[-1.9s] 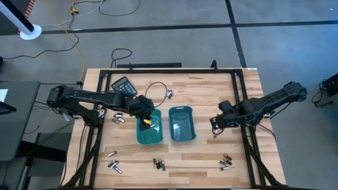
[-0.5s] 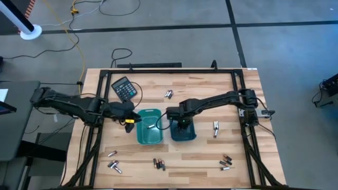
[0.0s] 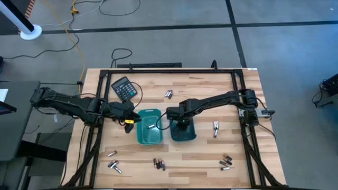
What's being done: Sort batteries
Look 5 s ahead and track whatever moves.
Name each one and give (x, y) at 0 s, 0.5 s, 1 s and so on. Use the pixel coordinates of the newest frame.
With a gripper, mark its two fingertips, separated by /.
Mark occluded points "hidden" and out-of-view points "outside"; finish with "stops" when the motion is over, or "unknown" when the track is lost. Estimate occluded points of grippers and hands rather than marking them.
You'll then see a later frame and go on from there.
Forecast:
robot's left gripper: (141, 117)/(142, 120) (137, 112)/(138, 115) (126, 114)/(126, 117) (123, 118)/(123, 121) (124, 120)/(123, 123) (124, 120)/(123, 123) (125, 119)/(124, 123) (122, 120)/(122, 123) (124, 120)/(123, 122) (126, 118)/(126, 120) (121, 114)/(121, 117)
robot's right gripper: (182, 129)/(184, 126) (184, 118)/(187, 115) (190, 122)/(193, 120) (188, 123)/(190, 121) stops

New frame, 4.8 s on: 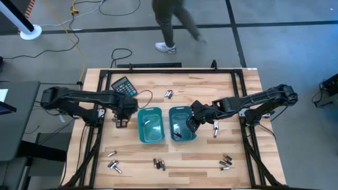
robot's left gripper: (125, 114)/(125, 116) (119, 115)/(118, 120) (119, 117)/(118, 122) (120, 119)/(119, 123) (123, 119)/(122, 122) (122, 118)/(122, 119) (134, 110)/(134, 111) (154, 115)/(154, 116) (156, 119)/(156, 122) (157, 118)/(158, 121) (153, 117)/(154, 120)
robot's right gripper: (187, 123)/(190, 120) (186, 122)/(189, 120) (185, 122)/(188, 120) (186, 122)/(188, 120) (186, 122)/(188, 120) (185, 122)/(188, 120) (186, 122)/(188, 120) (186, 122)/(188, 120) (200, 129)/(202, 128) (213, 141)/(216, 140) (219, 151)/(221, 149)

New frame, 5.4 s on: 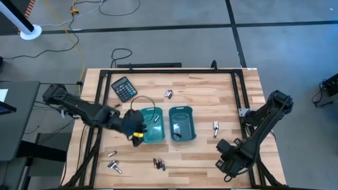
robot's left gripper: (147, 128)/(148, 131) (144, 133)/(145, 137) (144, 134)/(145, 138) (144, 134)/(145, 137) (142, 132)/(143, 135) (136, 133)/(136, 136) (128, 129)/(129, 132) (125, 128)/(126, 131) (125, 128)/(126, 131) (122, 133)/(123, 135) (120, 140)/(122, 142)
robot's right gripper: (224, 157)/(226, 155) (225, 157)/(229, 152) (223, 157)/(227, 153) (225, 153)/(227, 152) (226, 145)/(227, 144) (213, 130)/(215, 129) (177, 122)/(178, 121) (177, 128)/(179, 127) (176, 128)/(180, 126) (186, 121)/(190, 118) (212, 137)/(216, 134)

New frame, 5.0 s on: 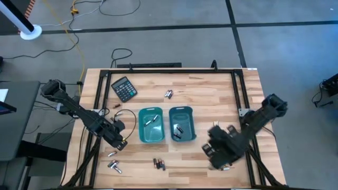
robot's left gripper: (120, 140)/(122, 142) (119, 145)/(122, 147) (123, 156)/(126, 158) (118, 149)/(120, 153) (114, 151)/(115, 155) (113, 154)/(115, 157) (114, 152)/(115, 153) (119, 151)/(120, 152) (139, 130)/(140, 132) (155, 121)/(156, 122) (157, 123)/(158, 127)
robot's right gripper: (212, 137)/(216, 134) (222, 155)/(226, 153) (220, 155)/(223, 152) (218, 153)/(222, 150) (215, 151)/(219, 149) (211, 148)/(215, 145) (210, 149)/(214, 146) (222, 160)/(224, 157) (222, 161)/(225, 159) (218, 159)/(221, 157) (216, 159)/(219, 157)

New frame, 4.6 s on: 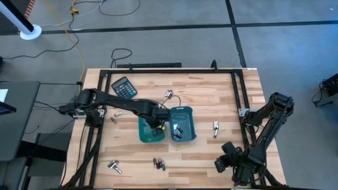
robot's left gripper: (157, 122)/(157, 124) (157, 123)/(159, 127) (158, 119)/(160, 123) (145, 125)/(148, 129) (122, 147)/(126, 149) (116, 147)/(119, 151) (115, 144)/(116, 149) stops
robot's right gripper: (217, 159)/(220, 157) (215, 159)/(219, 157) (215, 159)/(218, 157) (208, 160)/(211, 158) (194, 162)/(197, 160) (174, 164)/(178, 162) (161, 166)/(165, 165) (165, 168)/(170, 167) (167, 166)/(171, 165) (163, 165)/(167, 164) (158, 167)/(162, 166)

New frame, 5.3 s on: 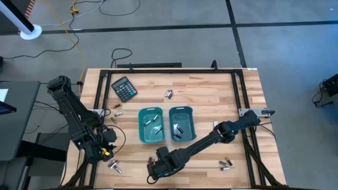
robot's left gripper: (115, 142)/(116, 147) (115, 142)/(116, 147) (115, 142)/(116, 147) (115, 142)/(116, 147) (116, 142)/(117, 147) (116, 142)/(117, 147) (115, 142)/(117, 147) (116, 142)/(117, 147) (117, 141)/(119, 145) (123, 137)/(126, 141) (126, 135)/(129, 139)
robot's right gripper: (158, 167)/(162, 166) (158, 167)/(162, 166) (160, 165)/(164, 164) (163, 166)/(167, 166) (161, 168)/(165, 167) (165, 167)/(169, 166) (171, 165)/(172, 165) (179, 166)/(179, 165) (184, 153)/(185, 152) (179, 122)/(179, 122) (182, 125)/(182, 124)

